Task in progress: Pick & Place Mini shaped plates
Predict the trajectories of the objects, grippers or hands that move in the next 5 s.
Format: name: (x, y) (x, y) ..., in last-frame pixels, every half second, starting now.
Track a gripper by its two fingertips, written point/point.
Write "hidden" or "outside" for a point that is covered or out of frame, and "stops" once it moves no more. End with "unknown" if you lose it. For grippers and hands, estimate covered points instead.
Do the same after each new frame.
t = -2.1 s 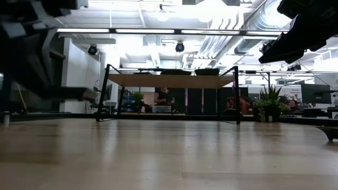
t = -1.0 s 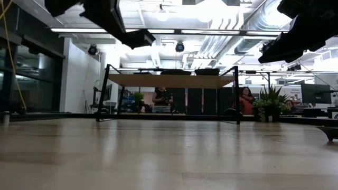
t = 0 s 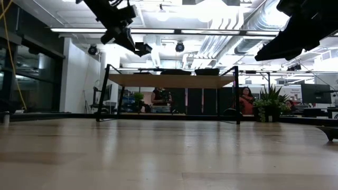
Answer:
small dark shaped plate: (143, 49) (146, 59) (147, 66) (145, 68) (144, 71) (142, 73) stops
robot's left gripper: (136, 51)/(136, 51) (141, 64)/(141, 64) (139, 66)/(139, 66) (138, 71)/(138, 71) (138, 71)/(138, 71) (139, 70)/(138, 72) (138, 63)/(136, 65) (136, 46)/(132, 47) (116, 34)/(110, 36) (103, 38)/(98, 40) (100, 36)/(96, 38)
robot's right gripper: (257, 55)/(255, 59) (256, 55)/(254, 59) (257, 56)/(255, 59) (257, 56)/(255, 59) (257, 56)/(255, 60) (258, 56)/(255, 60) (258, 57)/(255, 60) (258, 57)/(256, 60) (263, 48)/(260, 53) (328, 63)/(316, 72) outside

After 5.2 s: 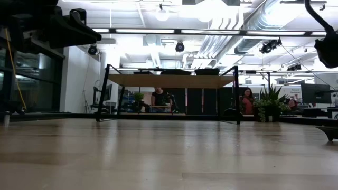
small dark rectangular plate: (337, 134) (337, 134) (337, 134) (337, 133) (315, 119) (260, 81) (209, 41) (195, 36) (180, 44) (175, 49) (172, 51)
robot's left gripper: (100, 36)/(95, 38) (100, 37)/(95, 39) (99, 39)/(94, 41) (99, 40)/(94, 42) (98, 47)/(94, 49) (107, 39)/(103, 41) (121, 40)/(119, 39) (130, 52)/(130, 51) (151, 37)/(148, 44) (148, 35)/(144, 43) (152, 35)/(148, 43)
robot's right gripper: outside outside outside outside outside (256, 72)/(256, 73) (217, 41)/(217, 42) (202, 35)/(202, 35) (186, 45)/(186, 46) (181, 52)/(181, 52) (178, 54)/(178, 54)

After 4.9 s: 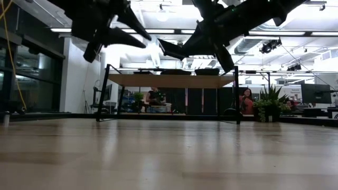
small dark rectangular plate: (172, 50) (171, 59) (171, 58) (170, 57) (169, 57) (169, 55) (169, 53) (164, 50) (151, 40) (148, 47) (146, 58)
robot's left gripper: (150, 38)/(146, 45) (157, 35)/(153, 42) (161, 51)/(156, 57) (161, 51)/(156, 57) (160, 53)/(157, 57) (158, 55)/(158, 55) (158, 55)/(158, 55) (153, 55)/(153, 55) (143, 39)/(143, 39) (136, 51)/(136, 51) (139, 62)/(139, 62)
robot's right gripper: (178, 53)/(179, 53) (176, 62)/(177, 62) (175, 59)/(175, 60) (175, 59)/(175, 60) (175, 59)/(175, 60) (174, 59)/(175, 59) (171, 51)/(177, 61) (186, 15)/(193, 33) (202, 19)/(209, 30) (205, 27)/(212, 36) (206, 32)/(214, 40)

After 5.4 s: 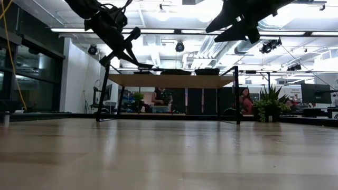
robot's left gripper: (138, 65)/(138, 65) (137, 66)/(137, 66) (137, 66)/(137, 66) (137, 66)/(135, 68) (137, 66)/(135, 68) (137, 55)/(135, 56) (126, 40)/(124, 41) (124, 29)/(122, 30) (125, 17)/(123, 18) (113, 13)/(112, 13) (112, 16)/(111, 17)
robot's right gripper: (206, 32)/(214, 41) (206, 32)/(214, 41) (206, 32)/(214, 40) (206, 32)/(214, 40) (206, 32)/(214, 40) (200, 25)/(208, 33) (181, 16)/(187, 26) (153, 22)/(158, 29) (148, 43)/(151, 45) (151, 47)/(151, 47) (148, 56)/(148, 56)

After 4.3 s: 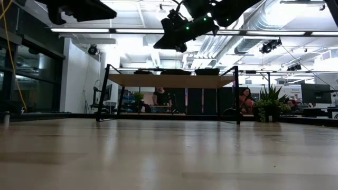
robot's left gripper: (117, 15)/(115, 16) (112, 16)/(111, 17) (112, 16)/(111, 17) (113, 17)/(112, 18) (112, 19)/(111, 20) (112, 19)/(111, 20) (112, 20)/(111, 21) stops
robot's right gripper: (153, 46)/(153, 47) (146, 56)/(146, 56) (152, 59)/(152, 59) (147, 62)/(147, 62) (152, 69)/(152, 69) (150, 74)/(150, 74) (148, 69)/(148, 69) (147, 71)/(147, 71) (147, 67)/(147, 67) stops

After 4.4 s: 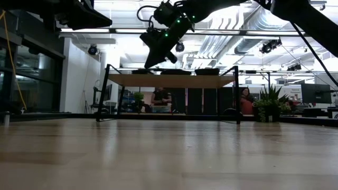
robot's right gripper: (146, 66)/(146, 66) (147, 69)/(147, 69) (147, 64)/(147, 64) (151, 66)/(151, 66) (152, 67)/(152, 67) (151, 66)/(151, 66) (150, 70)/(150, 70) (152, 73)/(152, 73) (154, 66)/(154, 66) stops

